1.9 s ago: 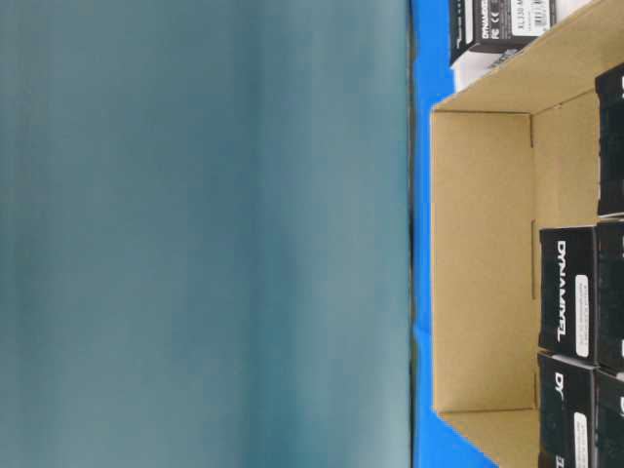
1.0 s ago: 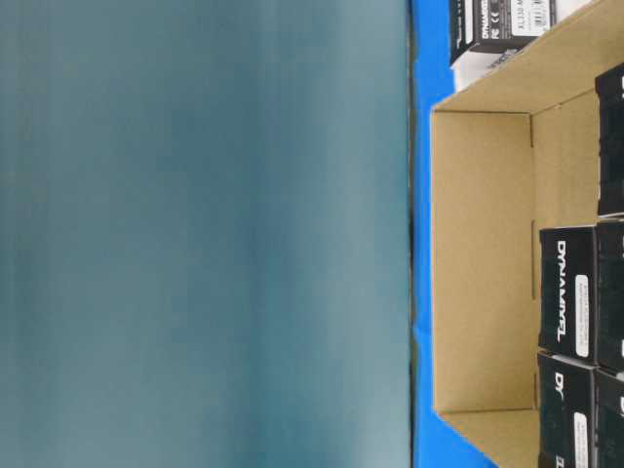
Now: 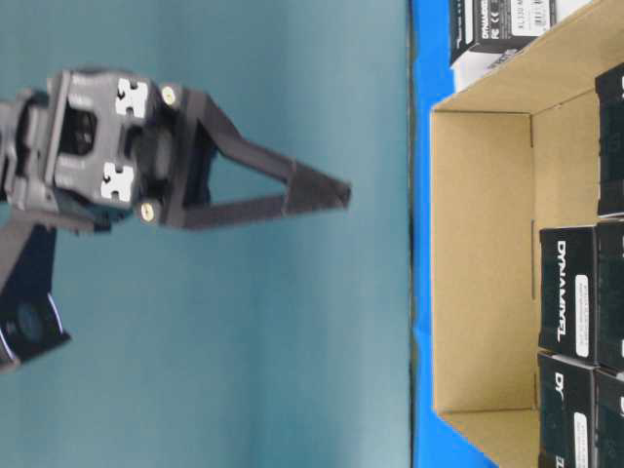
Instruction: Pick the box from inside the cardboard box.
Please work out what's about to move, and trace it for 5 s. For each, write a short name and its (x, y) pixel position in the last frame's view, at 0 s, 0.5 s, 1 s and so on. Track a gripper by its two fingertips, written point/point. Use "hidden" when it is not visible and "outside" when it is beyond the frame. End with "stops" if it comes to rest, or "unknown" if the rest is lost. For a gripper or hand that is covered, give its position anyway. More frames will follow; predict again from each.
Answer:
black Dynamixel box: (599, 293) (599, 293) (599, 293) (599, 293) (599, 293) (599, 293) (600, 292) (578, 283) (559, 276) (552, 266) (550, 262)
robot gripper: (349, 195)/(345, 194) (338, 224)/(333, 223) (415, 245)/(410, 244) (539, 292)/(533, 289) (579, 301)/(572, 298) (586, 301)/(579, 298) (591, 299)/(584, 296) (556, 290)/(550, 287) (525, 281)/(520, 280) (471, 274)/(471, 270) (231, 270)/(251, 258)

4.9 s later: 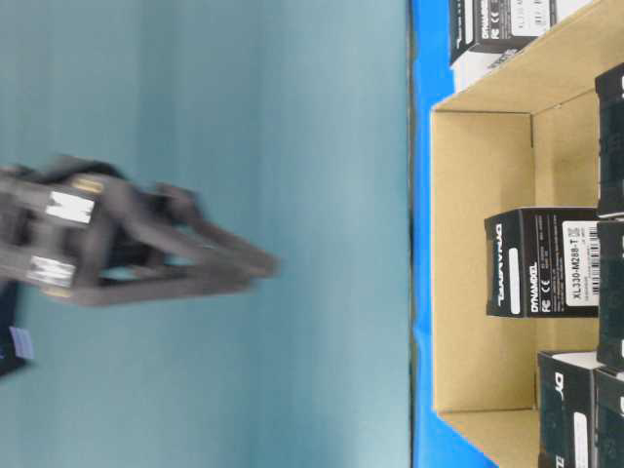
black Dynamixel box: (550, 262) (550, 262) (550, 262) (550, 262) (550, 262) (550, 262) (540, 262) (480, 259) (420, 256) (265, 202) (95, 105)
robot gripper: (252, 278)/(276, 264) (131, 231)/(132, 229) (135, 242)/(134, 239) (271, 251)/(269, 248) (441, 256)/(438, 254) (521, 259)/(508, 255) (552, 261)/(527, 254) (494, 260)/(475, 254) (435, 259)/(423, 254) (283, 206)/(280, 202) (114, 106)/(119, 107)

